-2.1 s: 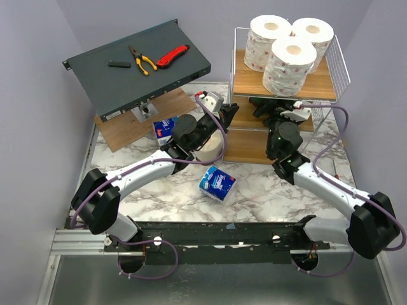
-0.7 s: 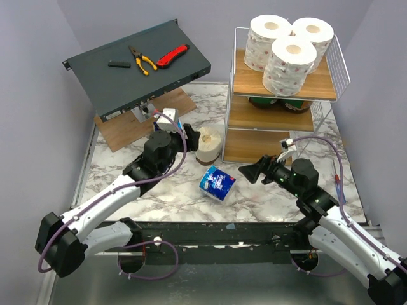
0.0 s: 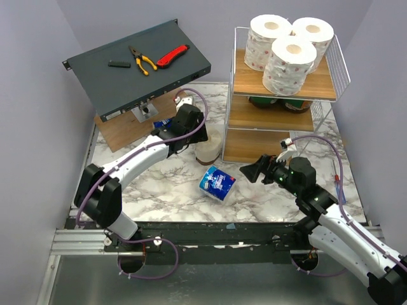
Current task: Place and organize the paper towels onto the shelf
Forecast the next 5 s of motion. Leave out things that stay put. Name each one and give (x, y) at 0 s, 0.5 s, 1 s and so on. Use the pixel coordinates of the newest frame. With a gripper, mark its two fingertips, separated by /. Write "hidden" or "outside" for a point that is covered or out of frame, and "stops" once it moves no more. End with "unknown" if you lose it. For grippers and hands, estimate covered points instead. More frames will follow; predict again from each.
cream and brown wrapped paper roll: (209, 146) (208, 146) (207, 147) (198, 149) (197, 155) (224, 179) (251, 193) (255, 192) stops
robot's left gripper: (190, 136)/(204, 134) (191, 141)/(203, 139) (195, 143)/(201, 142) (188, 144)/(195, 143) (174, 147)/(181, 147) (217, 172)/(223, 176) (251, 181)/(256, 186) (250, 182)/(255, 187) (242, 174)/(255, 186) (206, 166)/(222, 172) (197, 161)/(213, 164)
robot's right gripper: (241, 168)/(256, 167) (243, 169)/(258, 168) (244, 169)/(260, 169) (246, 164)/(263, 163) (250, 155)/(267, 156) (273, 144)/(292, 152) (280, 151)/(299, 162) (274, 159)/(293, 170) (273, 163)/(291, 176) (261, 179)/(280, 187) (261, 186)/(278, 192)

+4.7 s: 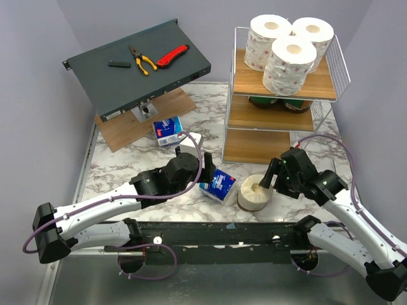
cream and brown wrapped paper roll: (255, 193) (255, 193) (255, 185) (257, 150) (257, 130) (256, 118) (253, 115) (250, 114) (248, 112) (248, 110) (248, 107)
robot's left gripper: (199, 163)/(215, 167) (196, 163)/(212, 165) (195, 162)/(210, 164) (192, 157)/(207, 158) (195, 144)/(211, 146) (206, 127)/(227, 137) (219, 123)/(239, 139) (229, 114)/(250, 129) (228, 110)/(250, 122) (228, 108)/(250, 119) (228, 108)/(251, 118)
robot's right gripper: (261, 184)/(279, 190) (261, 190)/(275, 195) (263, 188)/(270, 191) (268, 147)/(274, 150) (269, 131)/(275, 134) (267, 119)/(273, 122) (264, 116)/(270, 119) (259, 112)/(269, 118) (256, 106)/(273, 116) (263, 130)/(277, 131) (252, 126)/(266, 125)

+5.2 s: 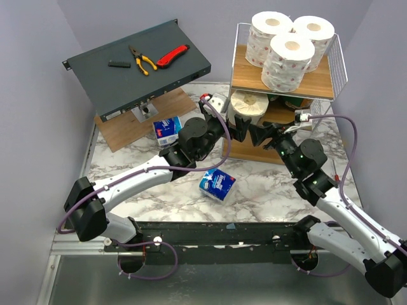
robot's left gripper: (228, 108)/(251, 118) (225, 108)/(247, 118) (210, 120)/(232, 130) (192, 139)/(213, 147) (180, 160)/(201, 165) (181, 168)/(200, 170) (190, 174)/(207, 176) (188, 176)/(205, 178) (194, 177)/(209, 180) (197, 181)/(211, 185) (198, 181)/(211, 185)
robot's right gripper: (249, 123)/(264, 121) (247, 117)/(262, 116) (246, 112)/(261, 112) (258, 118)/(277, 116) (257, 159)/(272, 161) (245, 170)/(258, 176) (231, 183)/(242, 188) (228, 180)/(235, 186) (225, 183)/(232, 189) (222, 181)/(228, 186) (221, 183)/(227, 189)

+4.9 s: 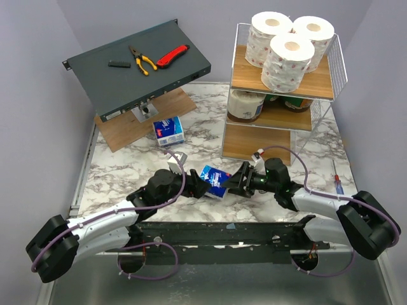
blue wrapped paper roll: (215, 182) (216, 182) (221, 178) (247, 163) (257, 157) (258, 153) (259, 152) (259, 157) stops
robot's left gripper: (198, 181)/(211, 185) (200, 183)/(211, 186) (198, 178)/(209, 182) (194, 175)/(206, 178) (196, 175)/(208, 178) (197, 175)/(209, 178) (197, 175)/(209, 178) (198, 176)/(210, 179) (198, 175)/(210, 178) (201, 174)/(213, 176) (203, 174)/(214, 175)
robot's right gripper: (222, 185)/(228, 190) (220, 182)/(224, 186) (226, 178)/(230, 179) (246, 163)/(253, 163) (254, 158)/(261, 158) (255, 151)/(262, 151) (251, 147)/(264, 148) (252, 144)/(267, 146) (258, 145)/(276, 148) (258, 166)/(276, 172) (256, 174)/(272, 181)

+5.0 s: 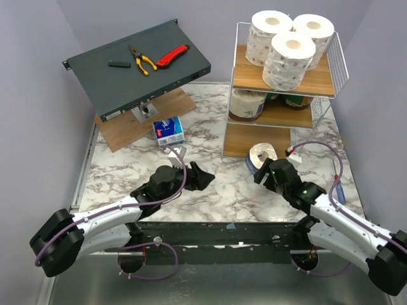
blue wrapped paper roll: (261, 158) (262, 152) (263, 146) (259, 139) (256, 137) (256, 137) (256, 137) (251, 132) (249, 129) stops
robot's left gripper: (203, 174)/(214, 175) (206, 171)/(217, 173) (206, 171)/(217, 173) (205, 171)/(217, 173) (205, 171)/(216, 174) (203, 171)/(215, 173) (191, 172)/(203, 172) (184, 173)/(196, 172) (174, 173)/(187, 170) (158, 161)/(176, 153) (152, 151)/(170, 141)
robot's right gripper: (256, 174)/(272, 181) (256, 162)/(271, 168) (254, 155)/(269, 160) (248, 149)/(263, 153) (242, 144)/(258, 148) (256, 144)/(271, 150) (267, 145)/(277, 153) (258, 141)/(270, 148) (247, 138)/(260, 144) (245, 148)/(259, 153) (243, 171)/(255, 172)

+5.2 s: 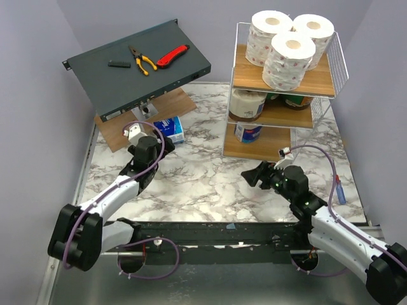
blue wrapped paper roll: (169, 132) (169, 131) (175, 127) (176, 126) (177, 126) (179, 125) (181, 124) (183, 128) (194, 140) (207, 159) (237, 155)
robot's left gripper: (153, 149)/(170, 138) (157, 139)/(172, 128) (170, 138)/(183, 128) (168, 141)/(181, 129) (169, 142)/(181, 129) (172, 135)/(181, 124) (177, 128)/(179, 125) (179, 132)/(179, 132) (190, 146)/(191, 146) (203, 168)/(205, 169) (236, 162)/(238, 163)
robot's right gripper: (242, 173)/(254, 173) (243, 173)/(254, 173) (243, 174)/(254, 174) (242, 174)/(254, 174) (242, 174)/(254, 174) (242, 175)/(254, 175) (242, 174)/(254, 175) (243, 173)/(255, 173) (250, 168)/(262, 170) (264, 159)/(277, 166) (285, 152)/(298, 161)

